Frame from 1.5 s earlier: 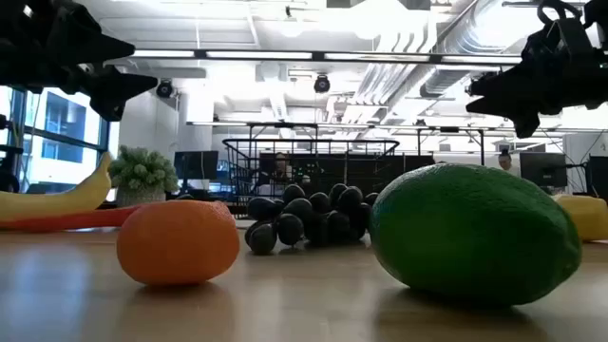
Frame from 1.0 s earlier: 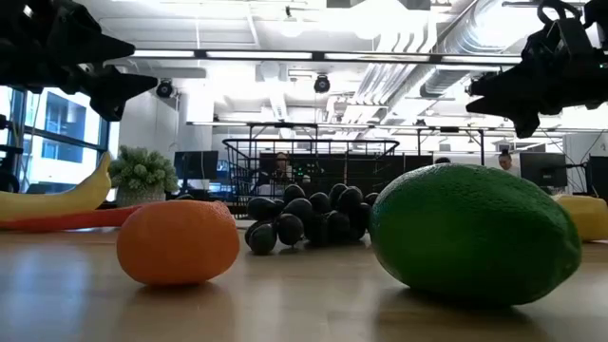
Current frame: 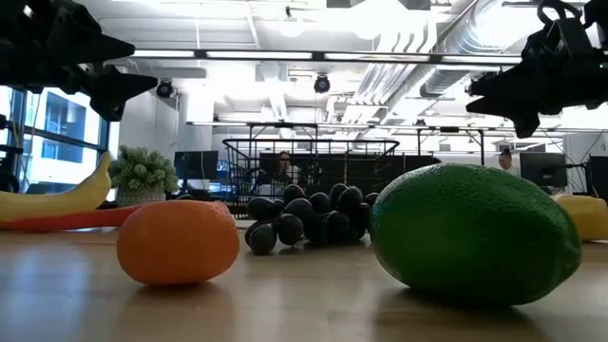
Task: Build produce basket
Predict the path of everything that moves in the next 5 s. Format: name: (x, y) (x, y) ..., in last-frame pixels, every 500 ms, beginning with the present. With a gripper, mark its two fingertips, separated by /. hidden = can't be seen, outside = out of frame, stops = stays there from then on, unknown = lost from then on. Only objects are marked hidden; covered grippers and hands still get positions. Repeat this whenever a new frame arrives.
robot's right gripper: (470, 94)/(466, 108) (470, 94)/(466, 108) (470, 94)/(466, 108) (470, 94)/(466, 108) (473, 86)/(466, 112) (490, 83)/(481, 116) (519, 88)/(528, 123) (514, 98)/(549, 129) (541, 127)/outside (532, 179)/(606, 192) (537, 208)/outside

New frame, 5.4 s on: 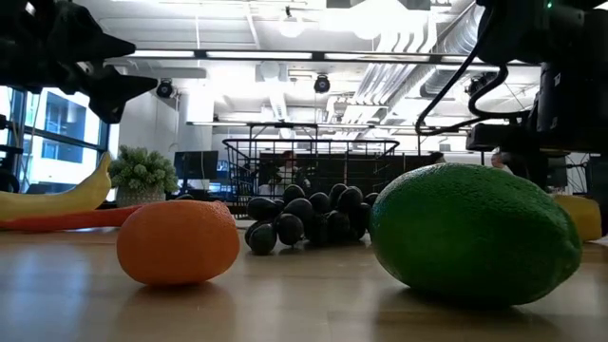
yellow corn piece: (574, 218) (489, 156) (416, 104) (374, 87) (365, 108) (362, 141) (362, 174) (362, 195) hidden hidden hidden
robot's left gripper: (158, 84)/(139, 53) (157, 85)/(140, 51) (157, 85)/(140, 51) (158, 78)/(140, 42) (158, 69)/(141, 25) (162, 80)/(155, 38) (163, 81)/(156, 40) (162, 77)/(155, 35) (155, 63)/(153, 23) (160, 118)/(163, 96) (153, 164)/(158, 154)
robot's right gripper: (538, 226)/(594, 234) (481, 183)/(517, 194) (386, 95)/(407, 109) (356, 87)/(371, 97) (358, 107)/(370, 113) (349, 147)/(360, 152) (349, 163)/(363, 167) (344, 153)/(361, 158) (343, 130)/(360, 136) (342, 118)/(359, 124) (345, 121)/(362, 126)

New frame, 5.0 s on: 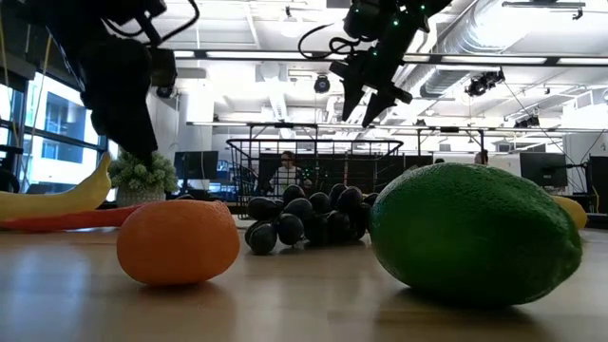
orange carrot: (78, 219) (78, 219) (78, 219) (77, 219) (116, 196) (199, 128) (252, 91) (276, 112) (286, 142) (284, 179) hidden
yellow banana: (52, 199) (52, 201) (49, 203) (46, 207) stops
robot's left gripper: (153, 164)/(158, 154) (152, 191)/(158, 187) (142, 211)/(147, 212) (136, 224)/(141, 228) (171, 202)/(172, 202) (242, 128)/(245, 126) (281, 79)/(283, 77) (301, 90)/(303, 89) (309, 139)/(311, 138) (305, 148)/(308, 148) (306, 142)/(309, 142)
robot's right gripper: (345, 121)/(362, 126) (345, 121)/(362, 127) (345, 121)/(363, 127) (345, 121)/(363, 127) (345, 120)/(363, 126) (347, 107)/(364, 113) (348, 88)/(365, 93) (356, 74)/(371, 78) (369, 82)/(384, 85) (383, 89)/(399, 92) (389, 91)/(405, 93)

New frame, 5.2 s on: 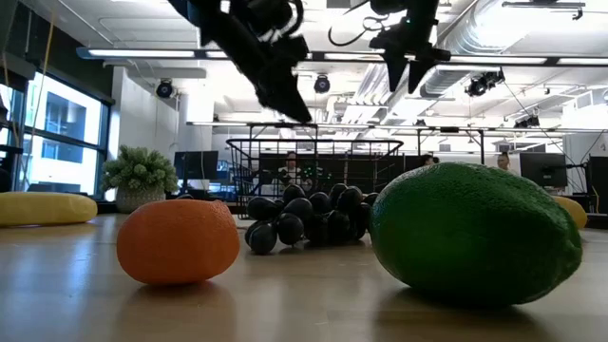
robot's left gripper: (305, 121)/(308, 120) (280, 74)/(285, 74) (270, 77)/(275, 77) (269, 79)/(274, 79) (267, 82)/(271, 82) (266, 83)/(271, 82) (266, 82)/(271, 82) (266, 83)/(271, 83) (266, 83)/(270, 83) (260, 90)/(263, 90) (255, 97)/(259, 93)
robot's right gripper: (394, 93)/(410, 94) (419, 78)/(438, 80) (425, 74)/(443, 77) (436, 86)/(444, 91) (467, 129)/(465, 132) (455, 151)/(469, 154) (486, 183)/(510, 182) (486, 200)/(514, 195) (499, 214)/(523, 210) (504, 198)/(517, 196) (429, 121)/(440, 125)

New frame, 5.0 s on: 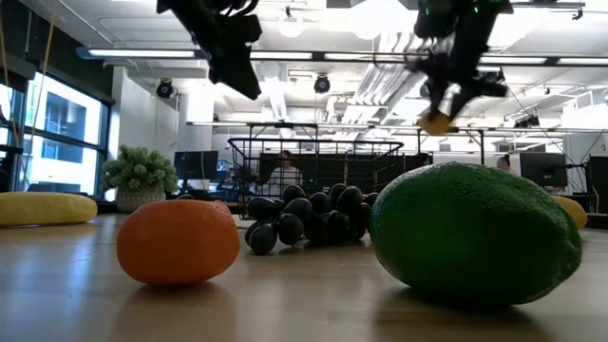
round yellow vegetable piece: (436, 123) (364, 84) (355, 126) (363, 151) (369, 198) hidden hidden hidden hidden hidden hidden
robot's left gripper: (255, 97)/(259, 93) (258, 95)/(262, 89) (237, 106)/(243, 99) (221, 103)/(226, 93) (180, 101)/(184, 89) (88, 90)/(87, 71) (7, 89)/outside outside outside outside outside
robot's right gripper: (429, 121)/(440, 125) (359, 86)/(367, 93) (355, 133)/(364, 138) (359, 139)/(373, 146) (357, 137)/(372, 145) (360, 129)/(374, 137) (352, 100)/(367, 110) (363, 87)/(379, 101) (366, 73)/(382, 91) stops

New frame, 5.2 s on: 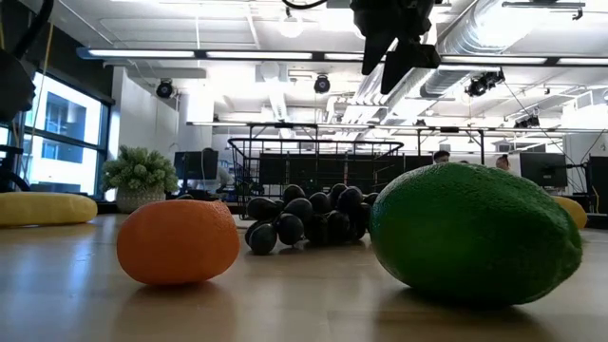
green cucumber: hidden (43, 163) (190, 84) (271, 65) (294, 76) (310, 123) (312, 158) (313, 193) hidden hidden hidden
robot's left gripper: outside (6, 198)/outside (216, 103)/(218, 91) (278, 74)/(283, 66) (298, 81)/(303, 75) (313, 125)/(318, 122) (312, 160)/(317, 158) (308, 162)/(316, 159) (294, 135)/(301, 130) (269, 99)/(274, 91) (265, 97)/(268, 89)
robot's right gripper: (367, 75)/(384, 92) (370, 66)/(386, 83) (372, 82)/(388, 94) (370, 90)/(386, 100) (372, 93)/(390, 101) (378, 90)/(400, 99) (384, 91)/(408, 99) (383, 90)/(408, 99) (384, 77)/(410, 89) (423, 41)/(450, 62) (529, 23)/(552, 50)

